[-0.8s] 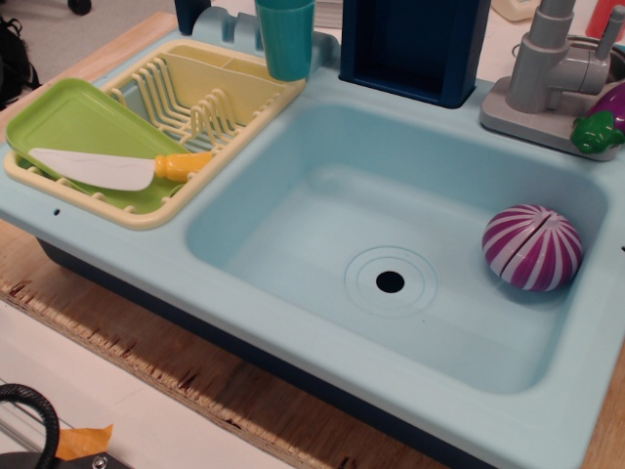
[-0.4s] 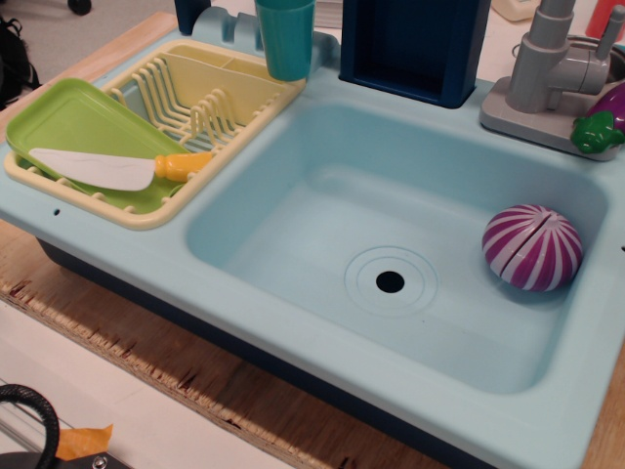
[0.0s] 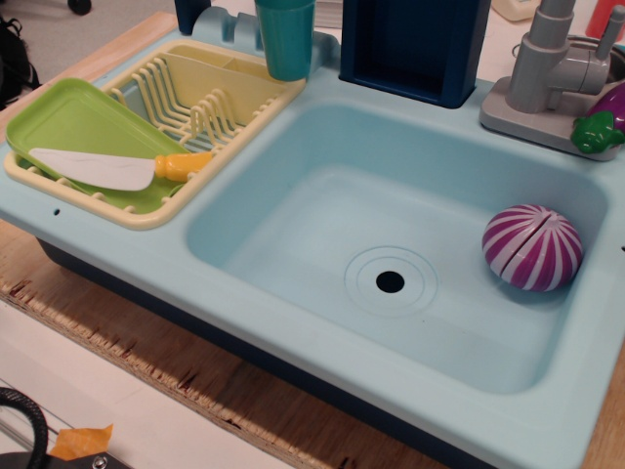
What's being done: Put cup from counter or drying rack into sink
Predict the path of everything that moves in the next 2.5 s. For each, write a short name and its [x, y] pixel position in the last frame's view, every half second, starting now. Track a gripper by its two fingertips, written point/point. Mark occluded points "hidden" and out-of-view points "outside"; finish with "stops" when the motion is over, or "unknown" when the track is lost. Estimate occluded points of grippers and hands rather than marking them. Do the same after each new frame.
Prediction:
teal plastic cup: [286, 35] [283, 36] [280, 38] [287, 53] [343, 78] [346, 190]
black robot gripper: outside outside [231, 29]/[285, 29] [256, 70]/[287, 58] [311, 97]/[342, 86] [338, 154]/[387, 146]

